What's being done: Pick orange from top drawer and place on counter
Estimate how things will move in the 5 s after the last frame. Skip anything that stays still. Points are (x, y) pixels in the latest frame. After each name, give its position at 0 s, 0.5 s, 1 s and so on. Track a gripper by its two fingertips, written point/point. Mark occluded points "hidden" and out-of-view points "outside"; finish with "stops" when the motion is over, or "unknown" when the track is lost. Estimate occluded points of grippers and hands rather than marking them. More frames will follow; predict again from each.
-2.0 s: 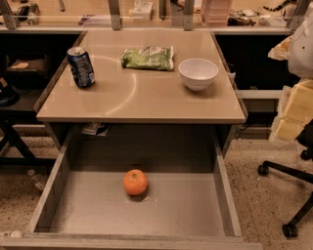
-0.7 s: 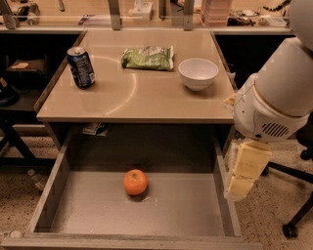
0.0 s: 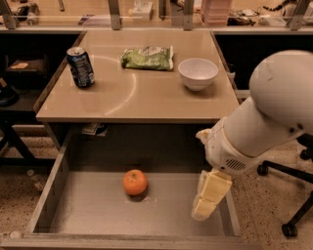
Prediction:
robot gripper: (199, 217)/(198, 135) (186, 217)/(187, 141) (183, 216)/(186, 142) (172, 217)/(178, 145) (163, 215)/(174, 147) (156, 219)/(166, 152) (141, 223)/(152, 157) (136, 222)/(146, 157) (133, 219)/(144, 156) (131, 216)/(142, 155) (131, 212)/(143, 154)

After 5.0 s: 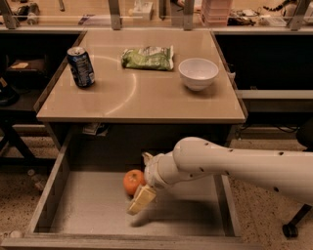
orange: (135, 182) (135, 182) (135, 181) (133, 180) (131, 172) (127, 153) (123, 130) (124, 110) (127, 97) (129, 89) (129, 87)
robot gripper: (131, 212)/(143, 154) (131, 207)/(141, 159) (131, 202)/(139, 162) (130, 197)/(136, 164) (128, 189)/(134, 158) (123, 171)/(130, 139) (119, 148)/(127, 115) (120, 127)/(128, 96) (123, 112)/(130, 83) (126, 104)/(132, 76) (127, 102)/(132, 75)

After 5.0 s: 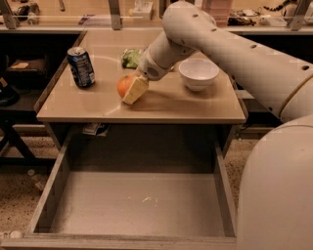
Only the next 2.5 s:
robot gripper: (127, 102)/(132, 75) (127, 102)/(132, 75) (126, 102)/(132, 74) (128, 103)/(135, 64) (128, 108)/(137, 58) (128, 108)/(138, 58)

